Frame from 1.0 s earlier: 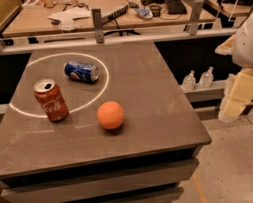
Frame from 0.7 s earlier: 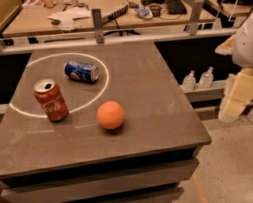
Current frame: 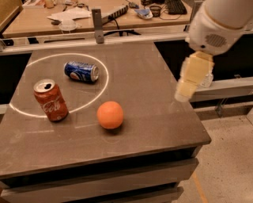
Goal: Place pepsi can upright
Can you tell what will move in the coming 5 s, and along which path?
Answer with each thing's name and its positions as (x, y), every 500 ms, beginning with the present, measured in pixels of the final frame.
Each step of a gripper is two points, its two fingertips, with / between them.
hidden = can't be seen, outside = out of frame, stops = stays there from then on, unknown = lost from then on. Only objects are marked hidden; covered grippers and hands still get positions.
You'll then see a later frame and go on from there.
blue pepsi can: (81, 72) (81, 72) (81, 72) (81, 72) (81, 72) (81, 72) (81, 72) (83, 72) (86, 72) (96, 58) (99, 61)
robot gripper: (181, 99)/(187, 40) (152, 90)/(163, 36) (133, 85)/(144, 34) (112, 76)/(124, 30) (93, 76)/(108, 35) (74, 81)/(94, 45) (63, 85)/(83, 52) (67, 84)/(80, 58) (74, 80)/(82, 63) (79, 63)/(88, 48) (80, 63)/(88, 49)

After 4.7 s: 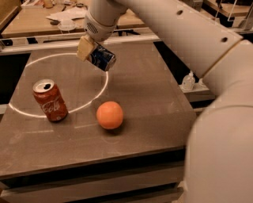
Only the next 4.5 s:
blue pepsi can: (99, 55) (99, 64) (107, 58) (116, 50) (118, 52) (118, 58) (118, 65) stops
robot gripper: (80, 58)/(89, 45) (81, 65)/(88, 51) (90, 56)/(97, 44) (101, 47)/(108, 36) (104, 50)/(111, 38) (106, 56)/(112, 44) (107, 61)/(113, 50) (112, 69)/(125, 51) (117, 76)/(137, 53) (121, 81)/(145, 55)

